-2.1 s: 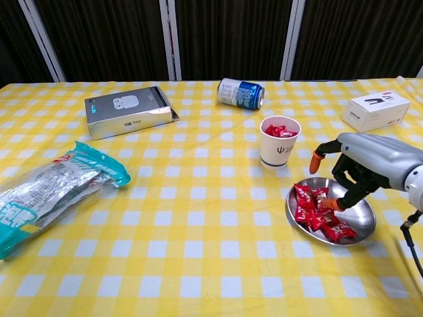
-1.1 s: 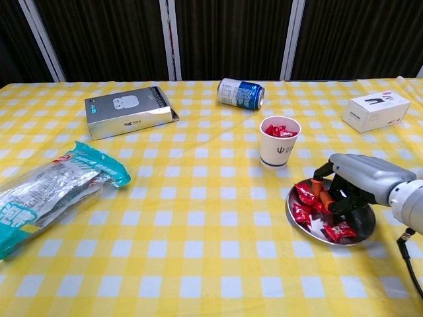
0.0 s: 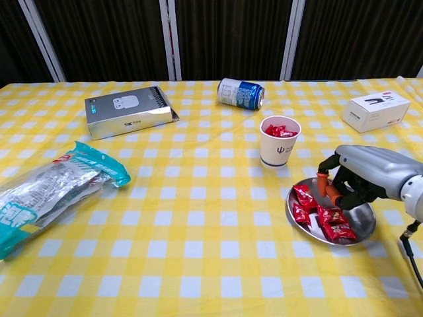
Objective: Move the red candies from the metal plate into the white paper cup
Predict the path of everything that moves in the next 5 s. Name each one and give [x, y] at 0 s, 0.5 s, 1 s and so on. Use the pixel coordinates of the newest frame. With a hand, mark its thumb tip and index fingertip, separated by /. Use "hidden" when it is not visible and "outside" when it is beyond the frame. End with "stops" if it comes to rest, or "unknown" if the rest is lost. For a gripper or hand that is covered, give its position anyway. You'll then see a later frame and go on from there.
red wrapped candy: [332, 215] [332, 215] [332, 215] [332, 215] [332, 215] [332, 215] [332, 215] [331, 215] [329, 215] [327, 209] [321, 179]
robot hand: [328, 187]/[323, 195] [325, 158]/[320, 166] [291, 113]/[286, 122] [273, 126]/[269, 124] [272, 131]/[266, 116] [275, 121]/[264, 97] [319, 194]/[303, 162] [330, 219]/[317, 191] [329, 220]/[321, 202] [324, 211]/[318, 202] [318, 182]/[314, 172]

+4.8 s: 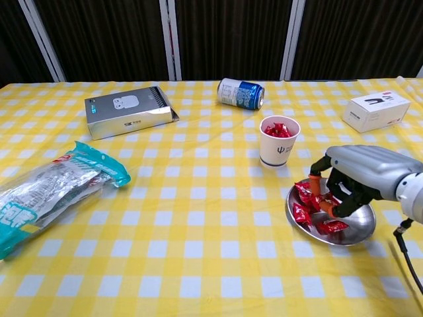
red wrapped candy: [325, 202] [317, 145] [297, 127] [287, 119] stops
robot hand: [321, 205]/[316, 195] [314, 149]/[310, 139] [295, 129]/[291, 121] [286, 119]/[279, 107] [291, 119]/[283, 103] [307, 164]/[295, 137] [319, 215]/[303, 184] [330, 226]/[314, 196] [333, 231]/[318, 203] [334, 236]/[324, 211] [332, 236]/[334, 219]

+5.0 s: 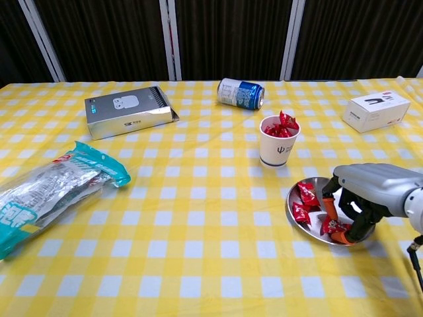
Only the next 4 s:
red wrapped candy: [334, 227] [329, 202] [311, 145] [293, 117] [286, 122] [284, 119] [283, 121] [280, 122] [280, 122]
robot hand: [332, 236]/[334, 219] [326, 210]/[329, 194] [308, 154]/[312, 139] [290, 125]/[295, 111] [283, 130]/[287, 117] [282, 123]/[281, 114] [286, 126]/[280, 113] [288, 130]/[278, 99] [293, 121]/[283, 85]

